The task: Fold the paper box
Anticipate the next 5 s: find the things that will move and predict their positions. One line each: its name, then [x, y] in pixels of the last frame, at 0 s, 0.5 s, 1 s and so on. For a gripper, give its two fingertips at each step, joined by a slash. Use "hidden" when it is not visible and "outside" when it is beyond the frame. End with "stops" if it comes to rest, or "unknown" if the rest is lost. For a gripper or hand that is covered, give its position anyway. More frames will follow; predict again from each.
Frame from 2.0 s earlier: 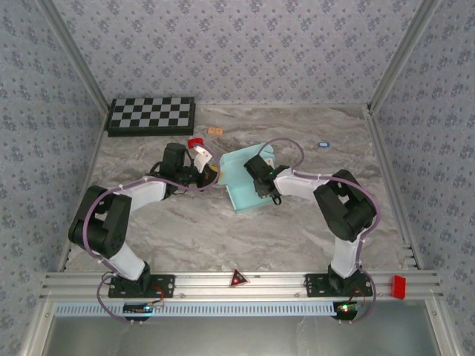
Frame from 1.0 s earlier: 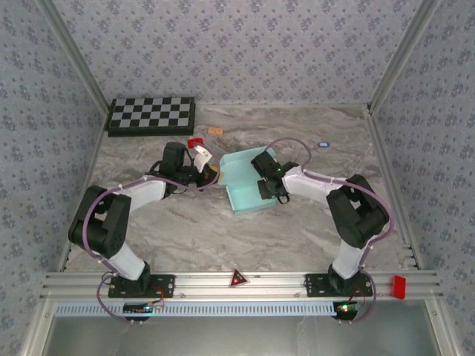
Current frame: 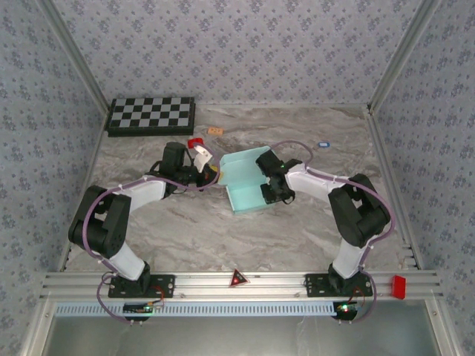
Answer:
robot's left gripper: [222, 173]/[222, 173] [222, 174]/[222, 174] [222, 174]/[222, 174] [222, 175]/[222, 175] [223, 173]/[223, 174] [220, 167]/[226, 174] [211, 156]/[222, 166] [175, 150]/[194, 155] [158, 159]/[178, 160] [154, 161]/[176, 163] [155, 162]/[176, 164]
robot's right gripper: [271, 198]/[278, 196] [273, 196]/[276, 195] [274, 195]/[276, 194] [275, 195]/[277, 194] [272, 197]/[279, 195] [268, 195]/[280, 192] [274, 184]/[288, 182] [293, 177]/[307, 178] [317, 157]/[328, 160] [322, 144]/[329, 146] [319, 143]/[326, 146]

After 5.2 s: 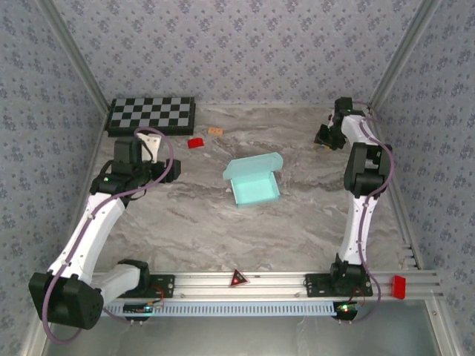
small blue USB drive: [322, 145] [320, 144] [315, 145] [311, 146] [308, 146] [308, 146] [309, 146] [310, 147] [307, 155] [305, 159] [305, 159]
robot's right gripper: [319, 144]/[326, 147] [318, 144]/[324, 147] [317, 146]/[322, 148] [321, 153]/[323, 153] [319, 150]/[322, 151] [314, 140]/[323, 143] [311, 146]/[319, 149] [313, 148]/[317, 150] [315, 154]/[315, 154] [317, 156]/[317, 156] [310, 154]/[317, 156]

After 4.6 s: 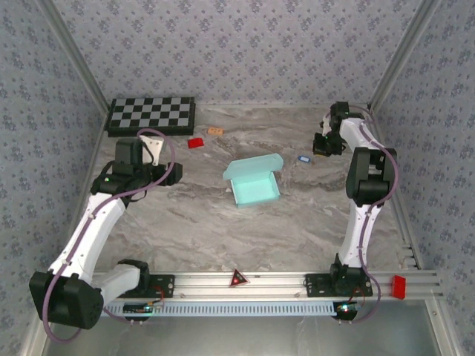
small blue USB drive: [305, 159] [305, 159] [305, 159] [304, 161] [305, 163] [305, 165] [310, 162] hidden hidden [257, 182] [255, 187]
robot's right gripper: [317, 155]/[317, 155] [309, 155]/[317, 156] [306, 158]/[316, 160] [304, 161]/[314, 161] [304, 164]/[309, 164] [307, 165]/[308, 165] [311, 160]/[311, 160] [317, 163]/[317, 163] [290, 180]/[290, 180] [262, 185]/[262, 184] [261, 186]/[261, 186]

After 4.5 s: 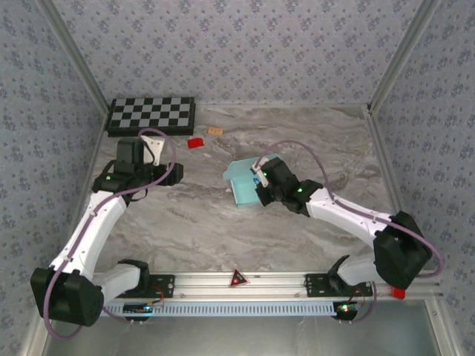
small blue USB drive: [257, 182] [255, 187] [253, 193] [252, 199] [252, 199] [252, 199] [252, 199] [251, 199] stops
robot's left gripper: [158, 166]/[179, 169] [158, 166]/[179, 169] [159, 167]/[180, 169] [183, 172]/[202, 176] [207, 171]/[225, 178] [218, 170]/[233, 176] [222, 172]/[233, 176] [225, 170]/[233, 174] [226, 168]/[230, 171] stops
robot's right gripper: [262, 185]/[263, 185] [261, 186]/[261, 186] [256, 190]/[264, 184] [269, 173]/[278, 169] [284, 169]/[301, 164] [279, 172]/[294, 165] [275, 167]/[287, 162] [274, 165]/[282, 161] [272, 168]/[279, 165] [274, 168]/[282, 165] [277, 170]/[283, 168]

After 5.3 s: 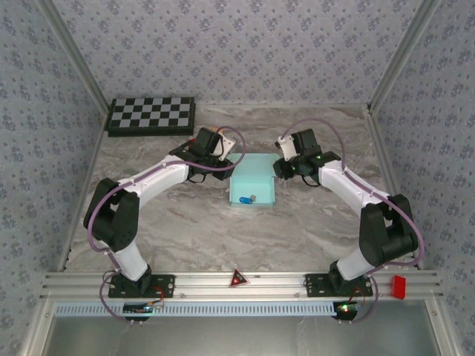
mint green paper box: [252, 178] [253, 177] [254, 176] [251, 173] [248, 166] [247, 162] [247, 160] [246, 159] [247, 160] stops
small blue USB drive: [247, 200] [248, 198] [249, 197] [247, 194] [243, 187] [242, 182] [242, 181] stops
robot's left gripper: [225, 166]/[230, 169] [224, 166]/[230, 169] [224, 166]/[228, 168] [225, 164]/[227, 165] [224, 158]/[224, 158] stops
robot's right gripper: [277, 168]/[283, 166] [278, 168]/[282, 166] [278, 166]/[280, 165] [277, 163]/[277, 163] [272, 158]/[273, 158] [270, 149]/[270, 149] [269, 150]/[270, 149] [267, 150]/[269, 149] [266, 150]/[269, 149] [267, 155]/[269, 155] [267, 156]/[269, 155]

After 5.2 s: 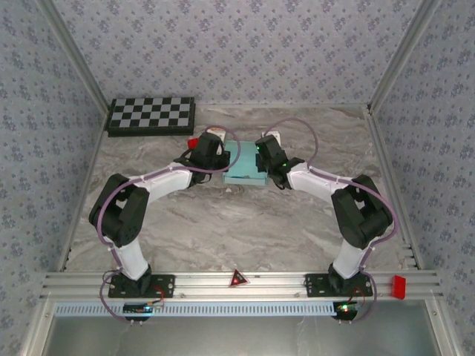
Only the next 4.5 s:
small blue USB drive: [240, 178] [240, 172] stops

